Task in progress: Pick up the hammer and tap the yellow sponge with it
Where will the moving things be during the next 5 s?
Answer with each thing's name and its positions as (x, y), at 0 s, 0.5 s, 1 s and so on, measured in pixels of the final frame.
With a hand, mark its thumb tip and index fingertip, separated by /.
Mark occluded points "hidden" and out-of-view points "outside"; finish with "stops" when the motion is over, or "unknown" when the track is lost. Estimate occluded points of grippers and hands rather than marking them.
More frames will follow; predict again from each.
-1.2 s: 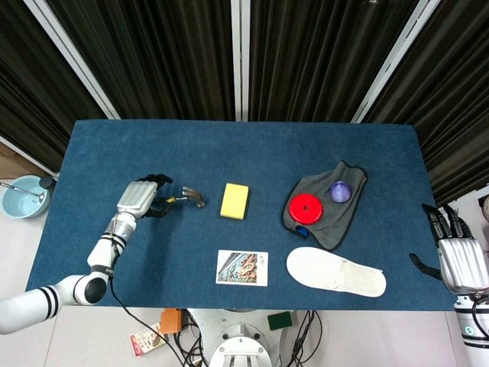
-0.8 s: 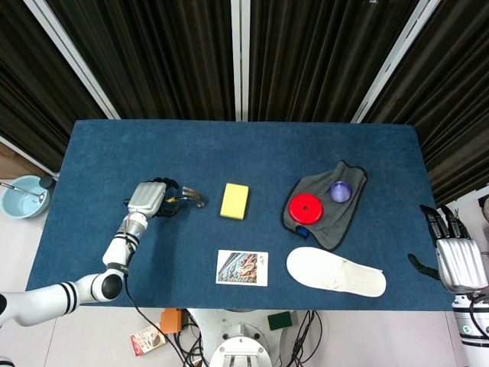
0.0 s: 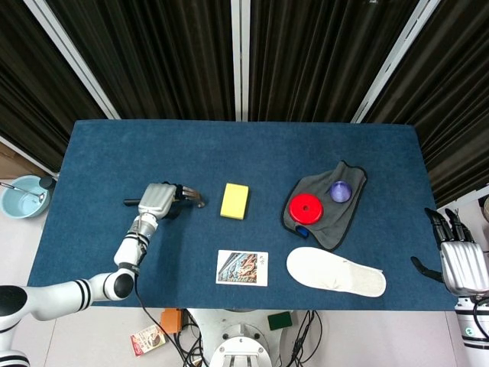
claw hammer with black handle: (167, 200) (167, 200) (167, 199) (164, 197) (171, 193) (190, 191) (200, 194) (201, 192) (185, 191) (165, 190) (165, 190)
left robot hand: (182, 205)/(182, 194) (182, 200)/(181, 196) (182, 200)/(182, 195) (182, 198)/(184, 192) (190, 194)/(194, 187) (208, 195)/(214, 187) (218, 199)/(224, 192) (219, 198)/(224, 190) (204, 194)/(208, 187) (185, 190)/(187, 183) (179, 195)/(177, 172)
right robot hand: (412, 258)/(425, 208) (412, 258)/(425, 209) (411, 258)/(425, 208) (411, 259)/(425, 209) (413, 260)/(426, 209) (414, 260)/(427, 210) (415, 261)/(429, 211) (417, 261)/(431, 212) (416, 261)/(430, 211) (415, 260)/(429, 210) (419, 261)/(435, 211)

